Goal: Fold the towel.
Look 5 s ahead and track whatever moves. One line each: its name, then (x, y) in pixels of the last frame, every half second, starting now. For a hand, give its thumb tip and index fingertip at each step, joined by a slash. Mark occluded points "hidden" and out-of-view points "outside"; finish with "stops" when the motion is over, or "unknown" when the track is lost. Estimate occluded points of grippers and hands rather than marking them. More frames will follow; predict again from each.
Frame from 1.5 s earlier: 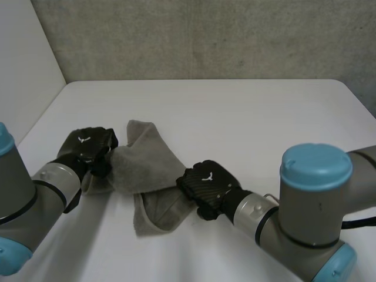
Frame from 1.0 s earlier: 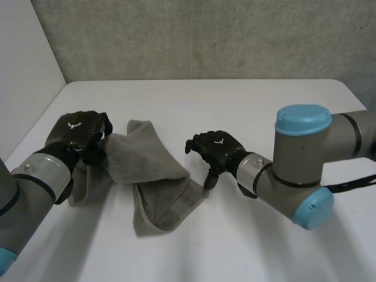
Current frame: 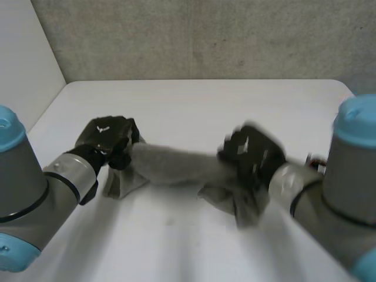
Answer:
grey towel: (185, 175) (187, 182) (188, 189) (188, 173) (185, 114) (184, 137) (184, 160) (188, 161) (189, 153) (199, 151) (208, 150)
left robot hand: (126, 162)/(135, 146) (125, 172)/(134, 156) (125, 183)/(134, 167) (123, 167)/(132, 151) (120, 113)/(126, 98) (121, 157)/(128, 140) (122, 179)/(132, 162) (126, 181)/(135, 162) (119, 158)/(127, 139) (117, 179)/(131, 133) (111, 199)/(123, 166)
right robot hand: (244, 183)/(222, 161) (241, 181)/(220, 162) (238, 178)/(217, 163) (245, 143)/(228, 130) (266, 84)/(257, 67) (259, 159)/(242, 139) (260, 181)/(240, 158) (255, 165)/(238, 151) (281, 110)/(266, 102) (300, 93)/(288, 86) (309, 99)/(297, 92)

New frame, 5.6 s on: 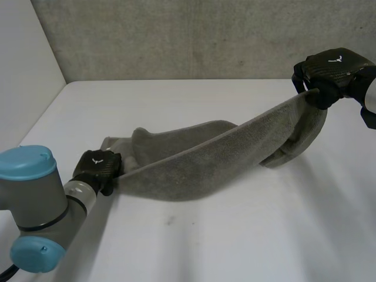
grey towel: (210, 150) (207, 136) (210, 128) (205, 98) (195, 115) (194, 144) (193, 146) (200, 157) (212, 176) (214, 173) (211, 169)
left robot hand: (110, 191)/(117, 174) (72, 139)/(81, 121) (54, 93)/(64, 77) (74, 70)/(82, 59) (84, 133)/(92, 117) (99, 186)/(107, 163) (100, 196)/(109, 172) (90, 195)/(102, 173) (78, 186)/(92, 165) (104, 159)/(115, 138) (112, 159)/(126, 117)
right robot hand: (312, 99)/(301, 92) (346, 63)/(336, 52) (363, 42)/(353, 30) (339, 52)/(326, 41) (314, 116)/(301, 104) (301, 158)/(289, 147) (308, 152)/(297, 142) (329, 157)/(315, 146) (355, 170)/(338, 156) (326, 150)/(307, 134) (318, 149)/(294, 112)

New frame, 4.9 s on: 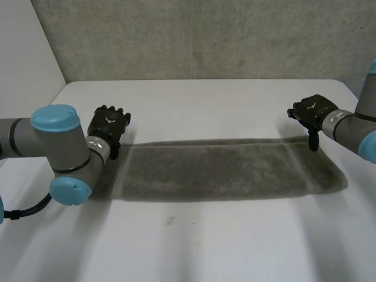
grey towel: (211, 169) (211, 169) (211, 169) (227, 171) (242, 173) (225, 175) (220, 175) (220, 175) (220, 175) (217, 176) (216, 176)
left robot hand: (115, 157)/(128, 118) (102, 166)/(117, 114) (109, 182)/(118, 126) (108, 181)/(116, 125) (107, 180)/(115, 124) (104, 180)/(111, 123) (135, 177)/(148, 117) (196, 182)/(211, 127) (194, 189)/(206, 139) (167, 187)/(171, 141) (185, 175)/(194, 126)
right robot hand: (314, 148)/(290, 114) (335, 150)/(310, 105) (333, 186)/(317, 163) (312, 158)/(296, 137) (291, 130)/(276, 111) (197, 176)/(175, 148) (266, 176)/(235, 142) (274, 207)/(246, 161) (273, 211)/(245, 167) (274, 200)/(252, 169) (274, 201)/(251, 173)

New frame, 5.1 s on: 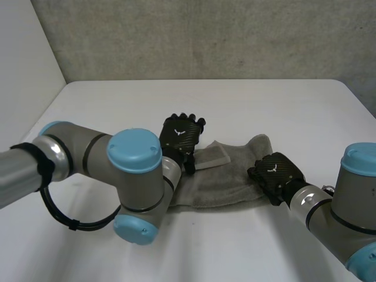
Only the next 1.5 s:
grey towel: (216, 176) (213, 175) (204, 175) (194, 178)
left robot hand: (191, 172)/(202, 122) (164, 162)/(167, 123) (141, 152)/(140, 111) (135, 152)/(134, 99)
right robot hand: (274, 202)/(251, 174) (275, 191)/(250, 164) (250, 182)/(224, 146) (209, 178)/(182, 127)

